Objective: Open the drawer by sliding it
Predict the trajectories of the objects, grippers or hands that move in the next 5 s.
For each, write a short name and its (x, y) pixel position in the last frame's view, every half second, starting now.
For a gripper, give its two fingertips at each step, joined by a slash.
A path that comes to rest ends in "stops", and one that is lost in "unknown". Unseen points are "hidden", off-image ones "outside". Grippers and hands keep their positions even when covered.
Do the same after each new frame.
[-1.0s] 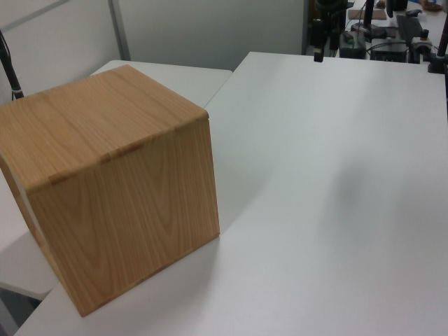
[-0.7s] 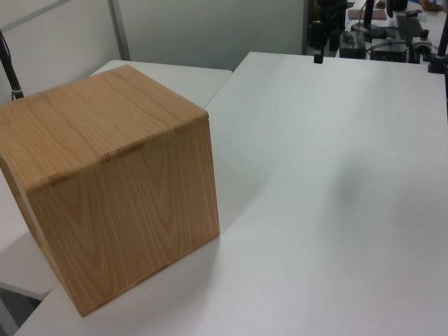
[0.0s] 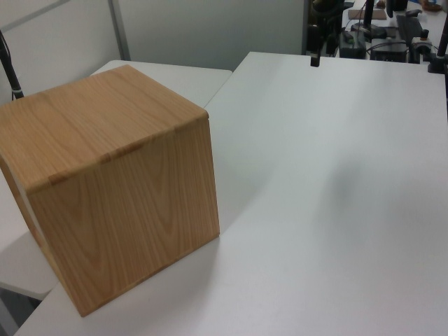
wooden drawer: hidden hidden hidden hidden hidden hidden hidden hidden hidden (188, 118) (199, 113)
gripper: (329, 54)/(315, 66) (307, 62)/(285, 70) (275, 88)/(249, 88) (243, 88)/(217, 77) (214, 100)/(189, 84) (195, 111)/(175, 96) (184, 116)/(167, 101) (174, 111)/(169, 107) (177, 109)/(173, 106) (201, 100)/(197, 97) (225, 92)/(221, 89)

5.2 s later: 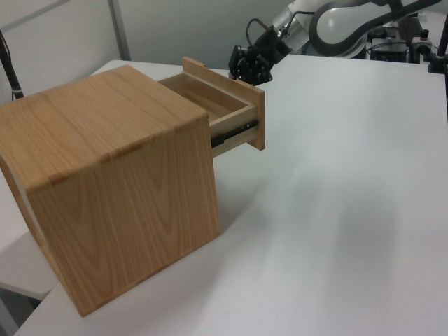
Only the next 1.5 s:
wooden drawer: (206, 110) (219, 105) stops
gripper: (230, 90)/(225, 87) (253, 88)/(237, 78) (294, 66)/(270, 58) (336, 55)/(321, 66)

